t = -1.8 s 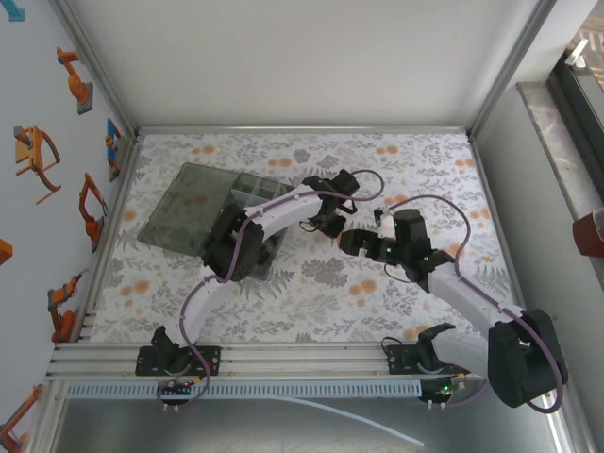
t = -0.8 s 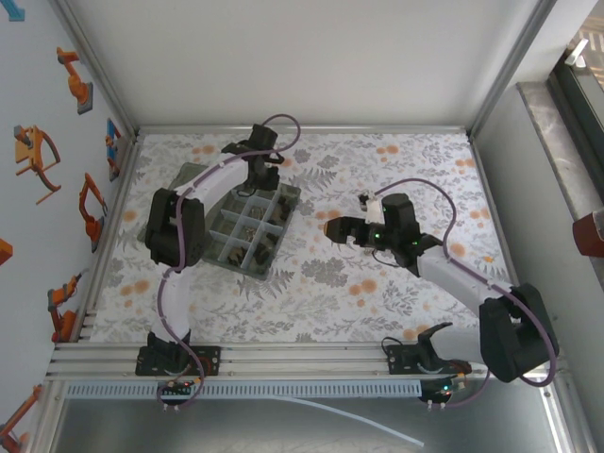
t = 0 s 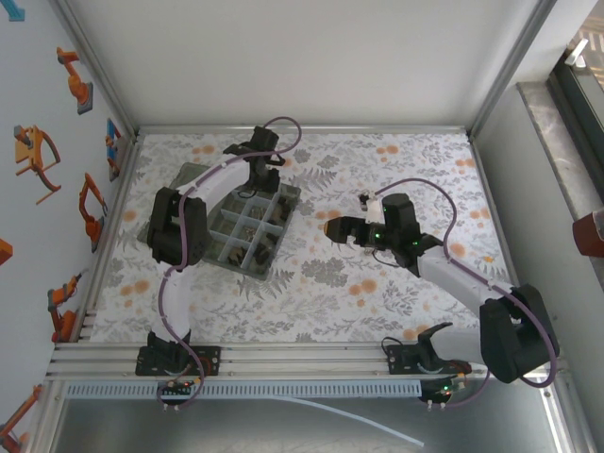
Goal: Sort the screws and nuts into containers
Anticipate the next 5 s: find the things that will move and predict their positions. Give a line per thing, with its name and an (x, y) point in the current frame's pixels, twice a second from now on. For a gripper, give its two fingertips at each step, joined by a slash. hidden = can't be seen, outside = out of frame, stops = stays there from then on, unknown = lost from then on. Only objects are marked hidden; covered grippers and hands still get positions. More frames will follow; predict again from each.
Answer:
robot's left gripper: (266, 180)/(273, 181) (309, 194)/(320, 198) (354, 237)/(365, 245) (370, 242)/(379, 253) (372, 243)/(376, 249) (351, 233)/(354, 237) (293, 178)/(298, 180) (264, 181)/(269, 182) (262, 184)/(270, 186) (290, 186)/(299, 189) (357, 227)/(366, 235)
robot's right gripper: (324, 226)/(344, 228) (333, 237)/(354, 240) (355, 252)/(378, 258) (358, 259)/(382, 266) (359, 257)/(383, 264) (352, 252)/(376, 259) (332, 227)/(353, 233) (328, 225)/(349, 230) (328, 225)/(349, 230) (333, 232)/(355, 238) (355, 251)/(380, 259)

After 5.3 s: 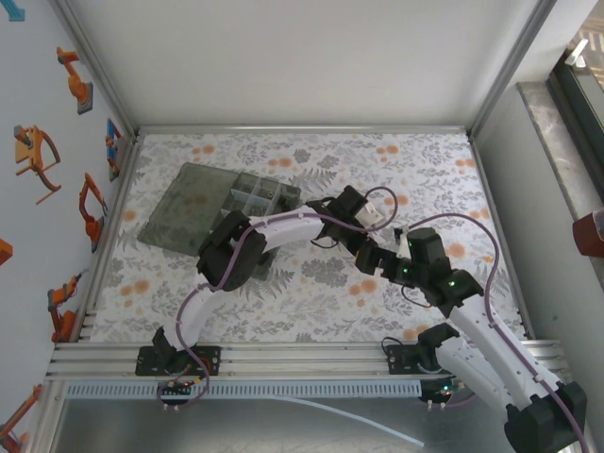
robot's left gripper: (371, 241)/(380, 250) (378, 235)/(388, 245) (378, 237)/(385, 245) (375, 242)/(380, 249) (368, 240)/(371, 243) (325, 191)/(329, 193) (265, 186)/(269, 186) (263, 188)/(269, 189) (260, 186)/(269, 188) (205, 184)/(241, 187) (138, 235)/(175, 226)
robot's right gripper: (357, 256)/(382, 264) (357, 255)/(382, 263) (356, 255)/(382, 264) (355, 253)/(381, 262) (353, 250)/(378, 258) (335, 241)/(356, 247) (320, 225)/(340, 229) (320, 225)/(339, 229) (320, 225)/(340, 228) (336, 210)/(361, 213) (385, 216)/(420, 215)

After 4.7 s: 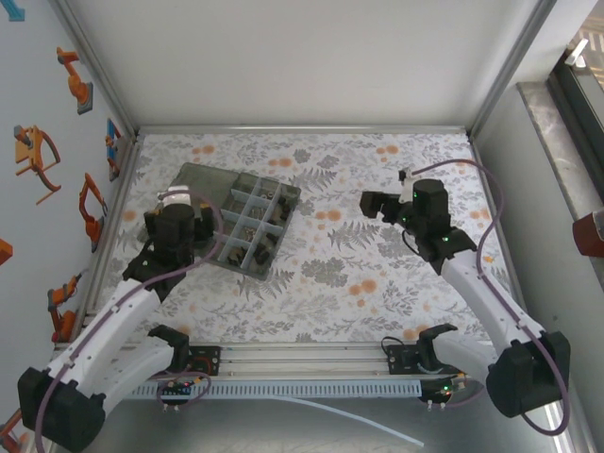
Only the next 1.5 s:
robot's left gripper: (159, 206)/(198, 200) (137, 234)/(174, 225) (163, 219)/(197, 215) (158, 208)/(191, 201)
robot's right gripper: (365, 193)/(396, 195) (397, 219)/(432, 218) (409, 218)/(442, 221) (404, 206)/(436, 208)

